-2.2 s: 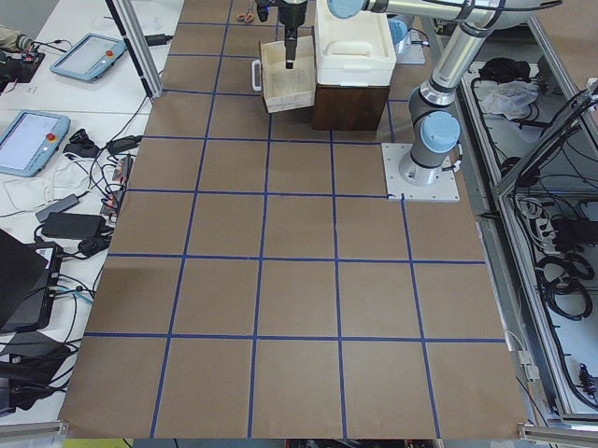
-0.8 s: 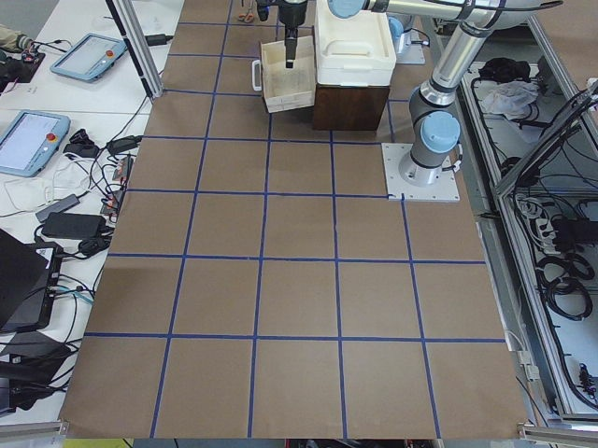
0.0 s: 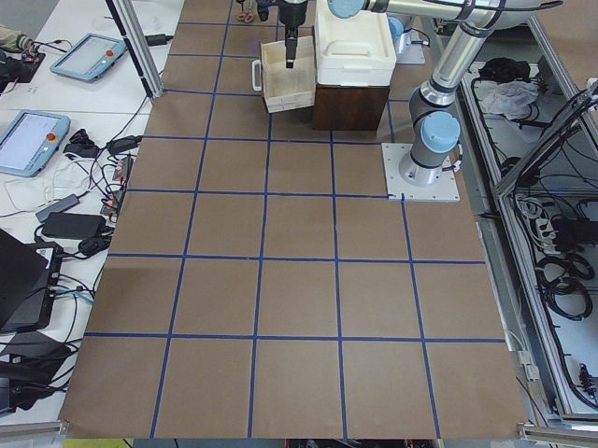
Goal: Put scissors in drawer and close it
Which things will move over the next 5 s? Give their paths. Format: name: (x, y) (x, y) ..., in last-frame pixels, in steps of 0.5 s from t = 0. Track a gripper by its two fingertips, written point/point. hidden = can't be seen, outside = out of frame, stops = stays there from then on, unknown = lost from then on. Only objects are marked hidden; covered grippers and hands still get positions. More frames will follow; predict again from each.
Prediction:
orange-handled scissors: (247, 14) (248, 13) (247, 10) (247, 6) (247, 2) (249, 7) (260, 26) (274, 47) (280, 60) (284, 72) (287, 79)
left gripper: (243, 11)/(256, 11) (245, 12)/(253, 12) outside outside outside (249, 3)/(252, 3) (259, 21)/(263, 21) (272, 42)/(277, 42) (277, 52)/(282, 52) (281, 61)/(287, 61) (283, 66)/(290, 66)

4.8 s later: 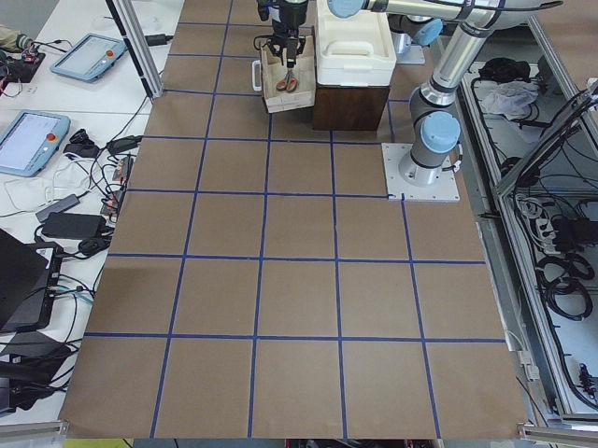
right gripper: (291, 68)/(291, 64) (291, 68)/(291, 64) (291, 67)/(291, 64) (291, 68)/(291, 64) (288, 72)/(288, 68) (285, 76)/(285, 72) (281, 76)/(281, 73) (277, 74)/(277, 70) (272, 72)/(272, 68) (274, 70)/(274, 67) (267, 71)/(267, 68)

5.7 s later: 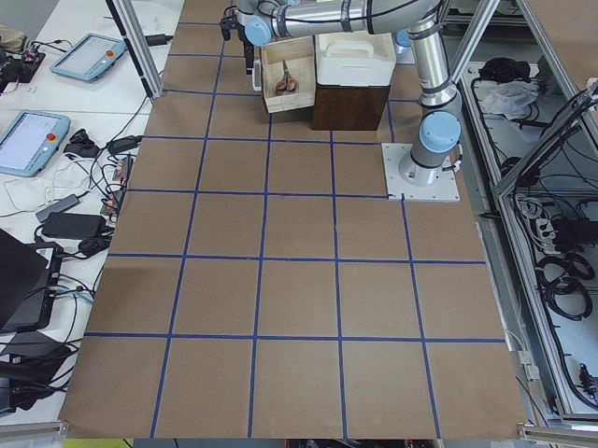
orange-handled scissors: (286, 79) (286, 79) (286, 79) (287, 79) (289, 78) (290, 78) (294, 76) (299, 75) hidden hidden hidden
wooden drawer with white handle: (287, 74) (287, 74) (287, 74) (288, 73) (289, 73) (290, 73) (295, 72) (300, 71) (314, 70) (328, 69) (331, 69)
right gripper: (249, 75)/(249, 71) (248, 83)/(248, 79) (246, 92)/(246, 88) (248, 93)/(248, 90) (251, 93)/(251, 90) (254, 93)/(254, 90) (259, 89)/(259, 86) (265, 85)/(264, 81) (278, 80)/(277, 76) (292, 76)/(291, 72) (288, 73)/(287, 69)

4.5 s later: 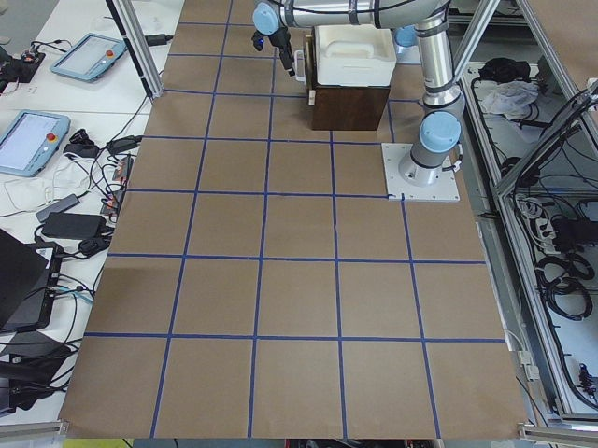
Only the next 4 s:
right gripper: (292, 76)/(292, 72) (288, 73)/(287, 69) (283, 70)/(282, 67) (281, 66)/(281, 62) (282, 61)/(283, 57) (283, 56)/(284, 52) (282, 55)/(283, 51) (277, 57)/(278, 53) (274, 59)/(275, 55)

